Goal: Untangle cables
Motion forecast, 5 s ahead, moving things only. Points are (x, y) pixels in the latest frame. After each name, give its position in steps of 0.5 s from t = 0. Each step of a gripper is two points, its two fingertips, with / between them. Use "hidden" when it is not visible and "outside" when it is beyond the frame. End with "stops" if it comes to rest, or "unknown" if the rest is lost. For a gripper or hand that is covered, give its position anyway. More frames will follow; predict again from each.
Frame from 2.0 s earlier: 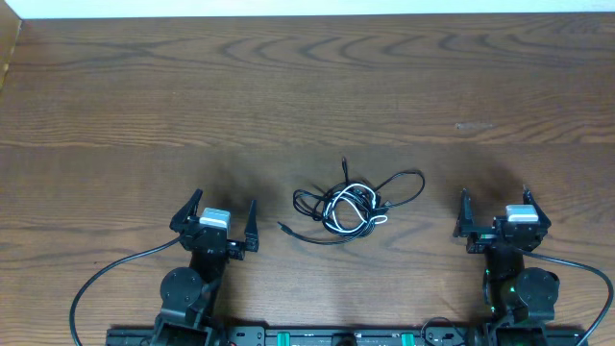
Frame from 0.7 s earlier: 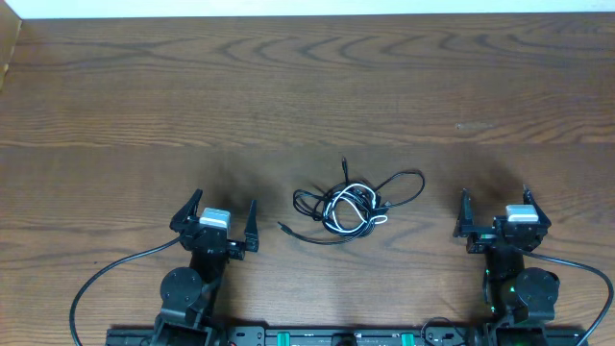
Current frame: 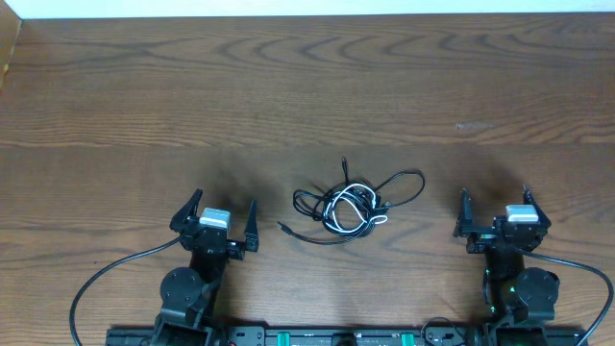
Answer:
robot's left gripper: (203, 190)/(254, 201) (203, 190)/(254, 201) (204, 191)/(254, 202) (208, 196)/(256, 207) (211, 191)/(258, 203) (214, 191)/(260, 203) (218, 190)/(263, 204) (234, 196)/(275, 212) (247, 196)/(285, 217) (253, 196)/(289, 219) (253, 195)/(289, 218)

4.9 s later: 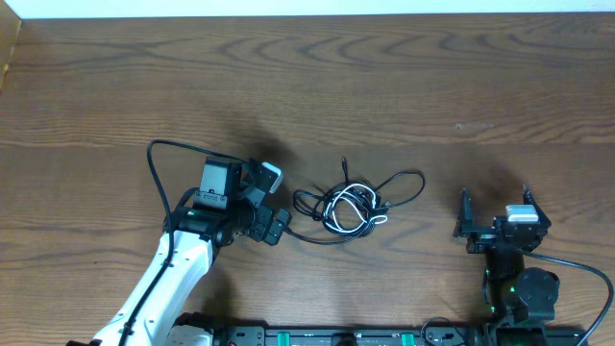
robot's left gripper: (253, 195)/(289, 218) (253, 195)/(289, 218) (253, 194)/(289, 217) (254, 190)/(290, 213) (257, 183)/(293, 207) (279, 190)/(310, 216) (279, 191)/(311, 217) (279, 191)/(311, 217) (274, 199)/(308, 221) (267, 198)/(304, 222) (265, 199)/(302, 223)

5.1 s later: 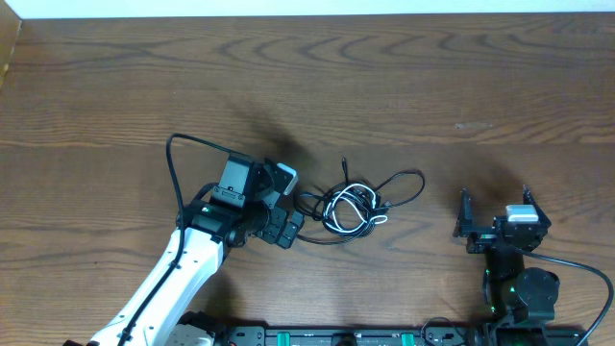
black cable: (350, 206) (350, 206) (350, 206) (359, 206) (365, 203) (359, 195) (352, 187) (354, 176) (343, 162) (333, 149) (324, 135)
white cable: (354, 208) (354, 208) (354, 208) (361, 210) (367, 207) (361, 200) (354, 191) (361, 183) (352, 168) (343, 152) (334, 136)
robot's left gripper: (265, 200)/(302, 223) (269, 210)/(304, 232) (295, 197)/(328, 224) (314, 201)/(344, 231) (331, 219)/(335, 222) (342, 193)/(343, 195) (351, 172)/(352, 173) (352, 156)/(353, 157) (341, 135)/(342, 135) (326, 125)/(328, 125) (315, 107)/(317, 107)
robot's right gripper: (465, 193)/(521, 191) (465, 193)/(521, 191) (465, 193)/(521, 191) (465, 193)/(521, 191) (465, 193)/(521, 191) (465, 193)/(521, 191) (463, 192)/(518, 191) (465, 179)/(518, 178) (411, 149)/(447, 128) (413, 125)/(425, 137) (388, 124)/(396, 147)

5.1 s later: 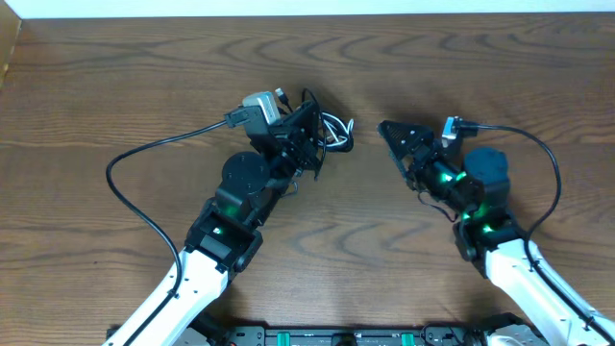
black cable: (322, 133) (327, 145) (336, 151) (347, 156) (357, 164) (370, 167) (373, 161) (376, 160) (379, 160) stops
white cable: (332, 133) (337, 137) (347, 142) (358, 142) (372, 144) (393, 147) (390, 141) stops
robot's left gripper: (314, 103)/(315, 103) (314, 103)/(315, 103) (323, 108)/(324, 107) (333, 117)/(334, 116) (320, 145)/(349, 136) (332, 170)/(369, 189) (319, 157)/(355, 181) (344, 154)/(374, 182) (358, 155)/(379, 175) stops
robot's right gripper: (381, 125)/(389, 148) (376, 128)/(373, 154) (374, 133)/(371, 152) (376, 142)/(376, 142) (394, 133)/(394, 133) (401, 133)/(401, 133) (395, 130)/(395, 130) (388, 131)/(388, 131) stops

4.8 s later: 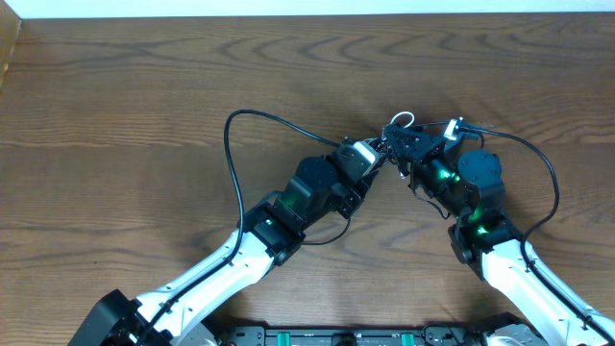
black cable: (381, 160) (383, 160) (385, 160) (386, 159) (386, 158) (385, 156) (379, 155) (374, 156) (372, 155) (370, 152) (366, 151)
white cable: (390, 142) (388, 142) (387, 143) (386, 144) (385, 143) (382, 140) (377, 134) (372, 136) (367, 135) (363, 131) (358, 131)
robot's left gripper: (362, 157)/(377, 172) (365, 160)/(373, 168) (368, 163)/(369, 164) (366, 159)/(376, 169) (369, 159)/(384, 175) (371, 159)/(373, 161) (361, 149)/(384, 171) (346, 138)/(374, 160) (342, 138)/(368, 161) (357, 151)/(359, 153) (348, 147)/(350, 149)

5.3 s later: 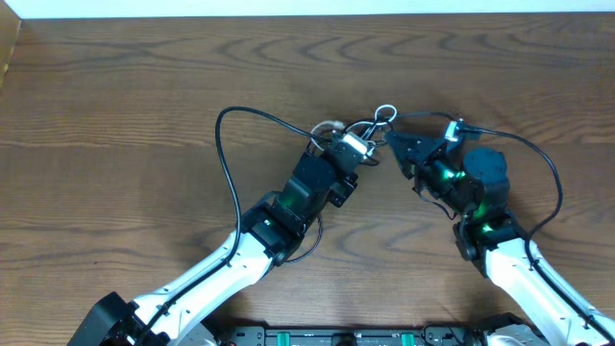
black cable: (363, 152) (357, 146) (353, 143) (354, 142) (356, 141) (358, 140) (360, 145) (363, 153) (366, 159) (366, 165) (365, 171)
white cable: (355, 131) (346, 127) (342, 124) (345, 123) (349, 121) (351, 120) (355, 123) (365, 130) (373, 136) (378, 139) (382, 139)
robot's left gripper: (348, 147)/(350, 148) (343, 144)/(345, 146) (339, 142)/(342, 143) (340, 141)/(343, 142) (343, 142)/(345, 143) (347, 134)/(349, 136) (357, 143)/(359, 145) (367, 154)/(369, 156) (367, 154)/(368, 156) (365, 150)/(367, 152) (361, 146)/(363, 147)
robot's right gripper: (391, 134)/(391, 134) (413, 142)/(413, 142) (415, 143)/(415, 143) (417, 146)/(417, 146) (417, 133)/(422, 157) (390, 120)/(393, 146) (382, 118)/(382, 139) (382, 128)/(383, 134) (386, 137)/(386, 137) (395, 140)/(395, 140) (400, 140)/(400, 140)

